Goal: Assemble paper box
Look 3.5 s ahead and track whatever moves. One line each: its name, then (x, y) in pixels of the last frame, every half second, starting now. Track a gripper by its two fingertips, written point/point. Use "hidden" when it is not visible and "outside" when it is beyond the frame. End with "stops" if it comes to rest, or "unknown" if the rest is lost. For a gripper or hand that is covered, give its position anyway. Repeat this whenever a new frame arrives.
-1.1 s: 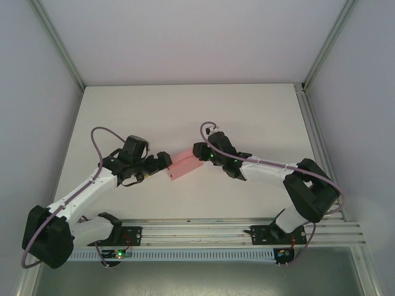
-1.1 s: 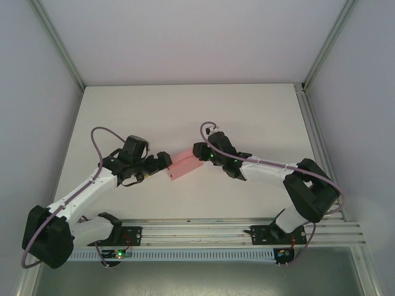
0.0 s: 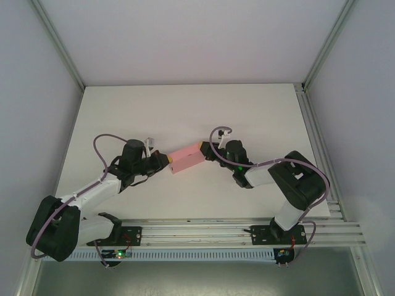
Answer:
pink paper box: (186, 158) (182, 160) (179, 162) (180, 159) (189, 149) (196, 149) (195, 155) (195, 155)
robot's left gripper: (170, 161)/(170, 161) (155, 152)/(173, 148) (114, 149)/(139, 145) (108, 156)/(133, 152) (106, 159)/(131, 153) (107, 162)/(132, 156) (109, 150)/(133, 146) (103, 151)/(126, 148)
robot's right gripper: (201, 144)/(202, 144) (186, 140)/(198, 138) (179, 162)/(178, 138) (179, 166)/(173, 153) (181, 148)/(179, 141) (189, 155)/(191, 143) (209, 136)/(227, 120) (264, 138)/(287, 141)

